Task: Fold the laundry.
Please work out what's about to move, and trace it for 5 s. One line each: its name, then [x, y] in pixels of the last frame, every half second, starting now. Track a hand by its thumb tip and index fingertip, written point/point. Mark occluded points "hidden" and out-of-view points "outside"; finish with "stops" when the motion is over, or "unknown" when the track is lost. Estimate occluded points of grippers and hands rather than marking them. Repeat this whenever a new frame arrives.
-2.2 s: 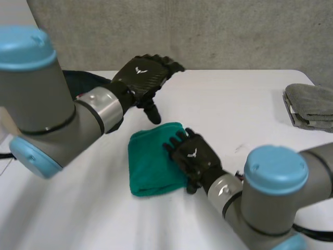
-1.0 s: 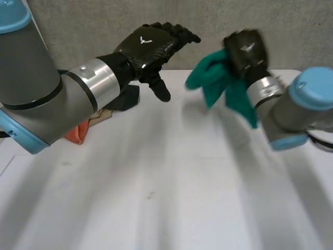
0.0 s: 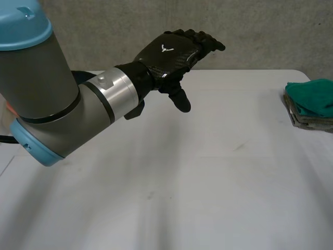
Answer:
dark navy shorts: [73, 96] [73, 96] [73, 96] [78, 99] [106, 112] [133, 124] [150, 126] [180, 136] [214, 157] [218, 150] [215, 137]
left robot hand: [186, 110]/[224, 48] [139, 107]/[166, 62] [92, 104]/[107, 75] [58, 102]/[65, 85] [78, 102]/[87, 82] [98, 103]/[108, 78] [123, 92]/[134, 67] [163, 107]/[174, 80] [180, 149]/[196, 114] [161, 143]/[175, 113] [166, 146]/[174, 127]
right robot hand: outside outside outside [255, 159]/[232, 116] [261, 156]/[240, 112] [267, 152]/[249, 107] [268, 152]/[253, 105] [269, 149]/[258, 102] [268, 159]/[261, 111] [258, 154]/[253, 118] [242, 114]/[231, 88]

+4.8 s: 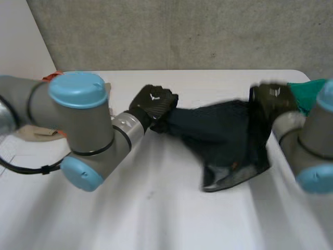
dark navy shorts: [224, 138] [201, 134] [195, 137] [197, 137] [199, 140] [201, 143] [201, 145] [192, 141] [187, 81] [178, 103] [169, 172]
left robot hand: [165, 129]/[174, 111] [167, 173]/[175, 150] [130, 176]/[147, 135] [142, 166]/[151, 146] [143, 162]/[152, 144] [144, 158]/[153, 141] [142, 152]/[151, 135] [130, 135]/[141, 116] [125, 47]/[131, 29] [133, 127]/[140, 108] [131, 229]/[138, 211]
right robot hand: [257, 115]/[252, 95] [219, 114]/[200, 77] [251, 166]/[241, 120] [232, 152]/[229, 132] [234, 162]/[229, 141] [236, 173]/[229, 150] [241, 170]/[232, 147] [258, 116]/[249, 100] [255, 45]/[248, 26] [229, 111]/[221, 92] [251, 197]/[240, 180]

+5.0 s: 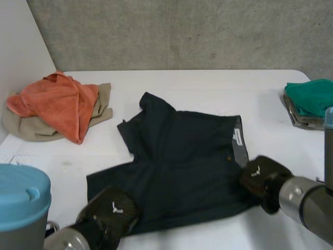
dark navy shorts: [169, 172] [166, 174] [165, 166] [163, 165] [164, 164] [168, 162] [174, 155] [180, 148] [185, 144] [188, 148] [191, 152]
left robot hand: [131, 229]/[138, 211] [117, 151]/[137, 114] [112, 138]/[121, 120] [108, 150]/[117, 132] [104, 184]/[123, 156] [116, 206]/[126, 184] [124, 177]/[134, 151] [132, 148]/[143, 118] [139, 123]/[151, 88] [146, 111]/[160, 64] [155, 116]/[168, 64]
right robot hand: [251, 197]/[240, 180] [249, 194]/[235, 174] [248, 191]/[234, 171] [244, 187]/[229, 167] [243, 183]/[229, 161] [250, 195]/[238, 178] [249, 183]/[239, 164] [248, 170]/[239, 151] [244, 156]/[235, 135] [228, 141]/[209, 109] [217, 137]/[193, 96]

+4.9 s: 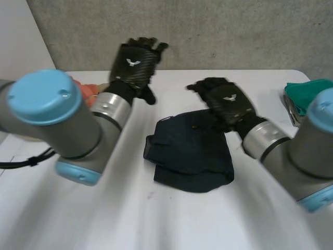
green towel: [315, 98] [315, 98] [315, 98] [315, 99] [315, 102] [316, 105] [316, 107] stops
dark navy shorts: [190, 151] [191, 154] [188, 154] [213, 140] [256, 118] [298, 96] [315, 89] stops
orange towel: [57, 103] [57, 103] [57, 103] [57, 103] [57, 103] [57, 103] [57, 103] [57, 103] [91, 89] [125, 74] [159, 60]
left robot hand: [152, 102]/[166, 45] [165, 172]/[174, 141] [184, 145]/[211, 97] [191, 128]/[226, 72] [190, 117]/[225, 58] [188, 107]/[225, 44] [192, 95]/[231, 25] [200, 82]/[243, 1] [180, 63]/[213, 2] [160, 44]/[183, 4] [140, 25]/[152, 6]
right robot hand: [215, 129]/[188, 87] [222, 168]/[210, 132] [213, 186]/[196, 139] outside outside outside outside outside outside outside [271, 142]/[255, 94]

